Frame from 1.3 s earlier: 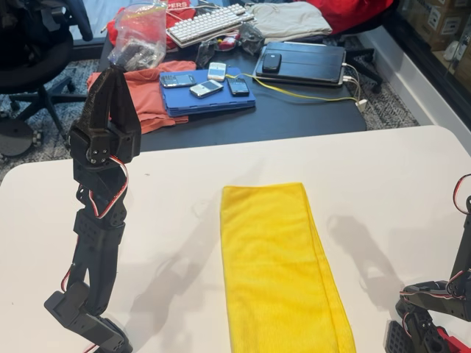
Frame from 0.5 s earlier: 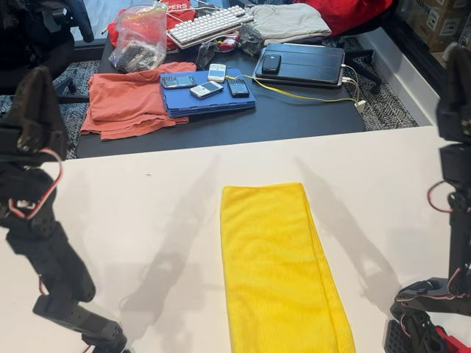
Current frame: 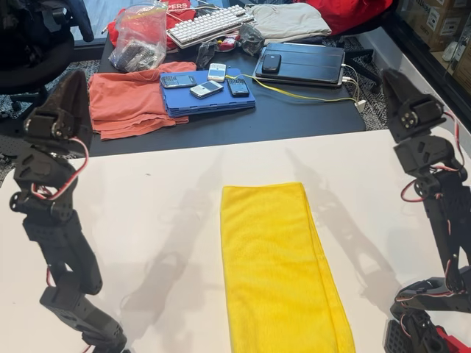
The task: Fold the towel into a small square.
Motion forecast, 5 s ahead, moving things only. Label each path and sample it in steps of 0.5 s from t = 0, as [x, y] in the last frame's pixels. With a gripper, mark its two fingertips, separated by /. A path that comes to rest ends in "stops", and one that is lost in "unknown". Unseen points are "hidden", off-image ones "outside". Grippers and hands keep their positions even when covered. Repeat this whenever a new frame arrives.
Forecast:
left gripper: [78, 70]/[83, 73] [88, 74]/[93, 78] [99, 79]/[103, 83] [109, 83]/[113, 88] [128, 115]/[129, 120] [148, 147]/[145, 152] [150, 162]/[145, 168] [152, 166]/[145, 174] [189, 213]/[180, 220] [192, 208]/[181, 218] [184, 189]/[172, 201]
right gripper: [387, 69]/[383, 73] [379, 76]/[375, 79] [371, 82]/[367, 86] [364, 89]/[360, 93] [353, 123]/[352, 128] [341, 158]/[344, 164] [341, 172]/[347, 178] [346, 184]/[354, 189] [335, 233]/[352, 238] [326, 279]/[341, 280] [317, 322]/[329, 317]

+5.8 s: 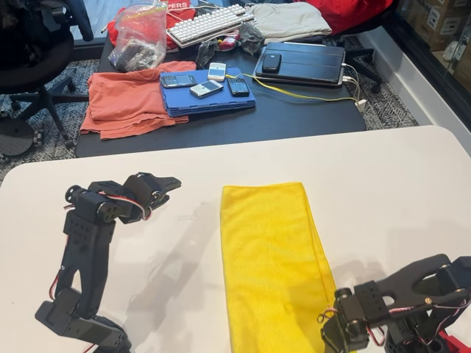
yellow towel: [279, 275] [280, 275] [274, 269] [268, 253] [266, 237] [269, 228] [271, 223] stops
left gripper: [181, 183]/[169, 197] [166, 167]/[155, 182] [156, 158]/[146, 174] [150, 154]/[141, 171] [149, 154]/[140, 170] [149, 154]/[140, 170] [149, 154]/[140, 170] [149, 154]/[141, 170] [139, 145]/[132, 159] [112, 122]/[110, 133] [85, 99]/[88, 107]
right gripper: [329, 352]/[344, 352] [325, 352]/[335, 352] [299, 331]/[303, 333] [279, 279]/[282, 283] [278, 232]/[282, 237] [286, 208]/[289, 213] [282, 189]/[292, 196] [282, 167]/[301, 180] [306, 135]/[322, 151] [323, 107]/[331, 123] [340, 79]/[340, 95]

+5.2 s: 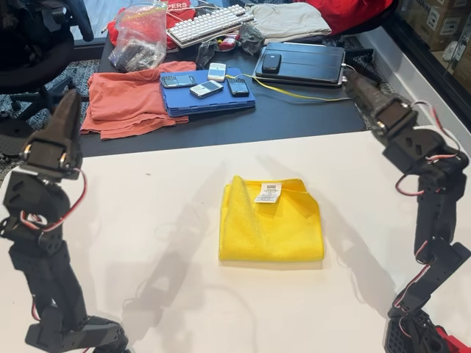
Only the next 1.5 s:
left gripper: [74, 90]/[79, 96] [88, 91]/[90, 99] [93, 101]/[93, 108] [110, 104]/[109, 112]
right gripper: [347, 68]/[344, 84] [302, 97]/[305, 112] [297, 101]/[301, 115] [297, 100]/[301, 115]

